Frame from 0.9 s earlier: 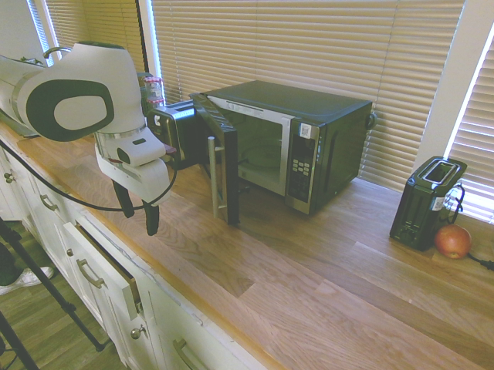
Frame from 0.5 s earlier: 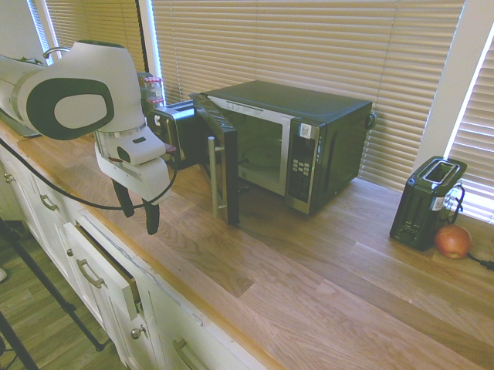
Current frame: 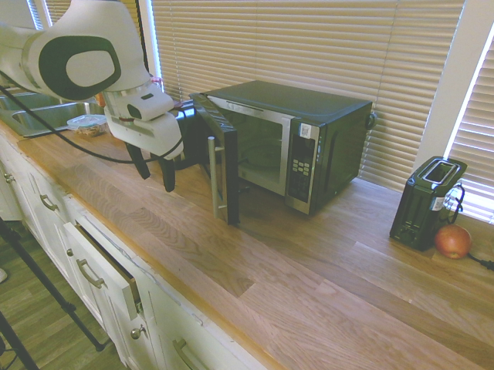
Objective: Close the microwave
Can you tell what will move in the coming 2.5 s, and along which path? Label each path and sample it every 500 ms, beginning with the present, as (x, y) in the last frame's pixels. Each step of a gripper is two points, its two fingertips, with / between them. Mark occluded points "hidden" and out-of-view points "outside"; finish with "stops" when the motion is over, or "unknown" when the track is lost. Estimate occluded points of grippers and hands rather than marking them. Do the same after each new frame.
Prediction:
black microwave door: (215, 153) (215, 153) (223, 151) (235, 147) (240, 145) (240, 145)
gripper: (175, 182)/(153, 171) (199, 152)/(177, 145) (228, 149)/(206, 142) (249, 136)/(227, 130) (261, 137)/(240, 131) (247, 146)/(227, 137)

